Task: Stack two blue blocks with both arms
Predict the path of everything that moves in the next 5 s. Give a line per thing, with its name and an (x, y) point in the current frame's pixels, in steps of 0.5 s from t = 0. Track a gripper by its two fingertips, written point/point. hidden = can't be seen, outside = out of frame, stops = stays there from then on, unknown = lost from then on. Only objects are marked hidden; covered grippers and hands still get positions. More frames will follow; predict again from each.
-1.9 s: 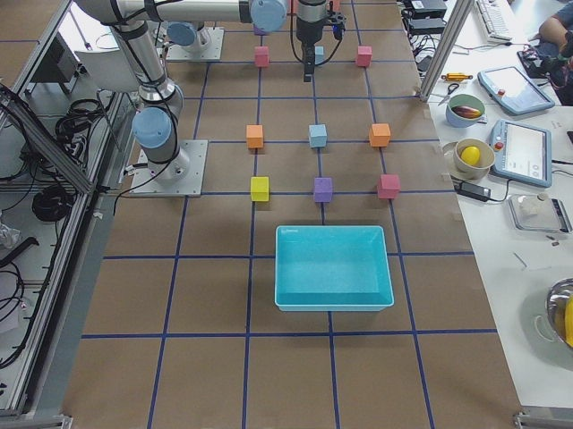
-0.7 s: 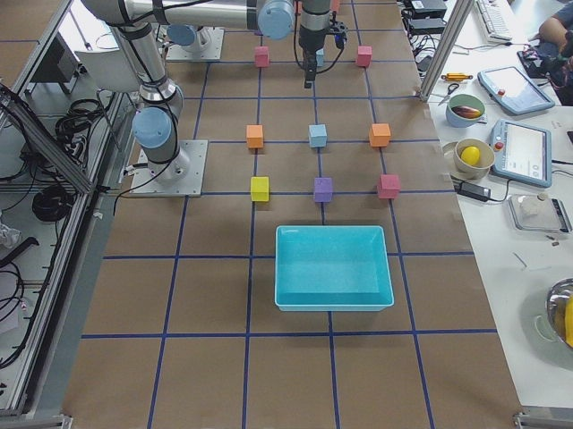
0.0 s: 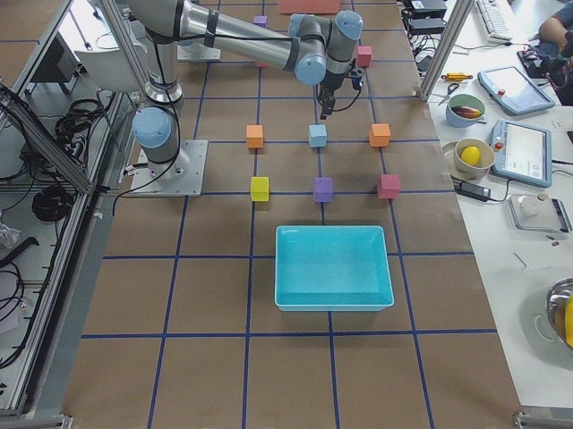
light blue block: (318, 136) (318, 136) (318, 135) (317, 128) (317, 121) (315, 113) (310, 103) (305, 94) stops
robot's right gripper: (322, 103)/(324, 121) (319, 119)/(320, 136) (316, 124)/(318, 141) (322, 127)/(323, 140) (322, 127)/(322, 137) (321, 102)/(320, 111) (311, 90)/(309, 98) (308, 87)/(306, 95) (307, 88)/(305, 96) (308, 87)/(306, 97) (315, 78)/(312, 93)

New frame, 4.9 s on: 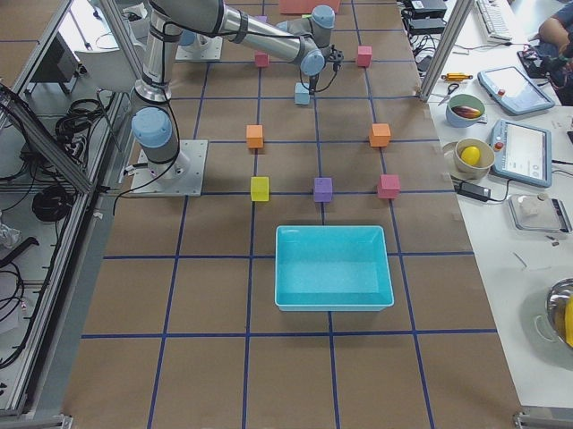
light blue block: hidden hidden (317, 55) (317, 55) (317, 56) (314, 59) (305, 74) (305, 78) stops
robot's left gripper: outside (318, 19)/(318, 30) (320, 42)/(320, 53) (318, 53)/(319, 59) (320, 50)/(321, 57) (317, 55)/(318, 62) (307, 70)/(307, 78) (305, 75)/(305, 83) (309, 79)/(309, 86) (306, 79)/(306, 88) (311, 65)/(311, 79)
robot's right gripper: (314, 78)/(311, 94) (326, 74)/(323, 90) (323, 61)/(321, 78) (310, 57)/(311, 74) (314, 65)/(315, 83) (314, 67)/(315, 85) (312, 67)/(313, 85) (311, 69)/(312, 87) (311, 69)/(311, 87) (307, 70)/(307, 89) (306, 71)/(306, 89)

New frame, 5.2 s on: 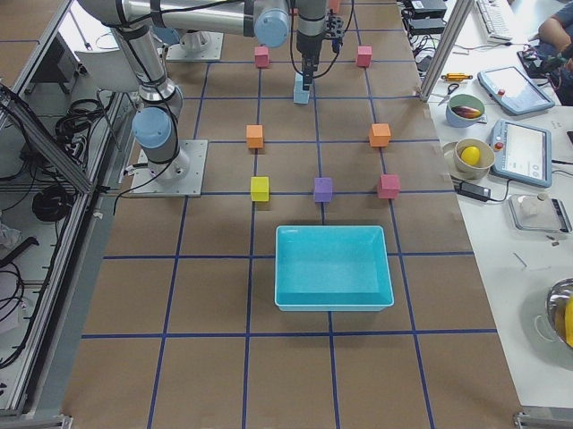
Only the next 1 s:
robot's left gripper: (316, 52)/(316, 66) outside/(321, 9) outside

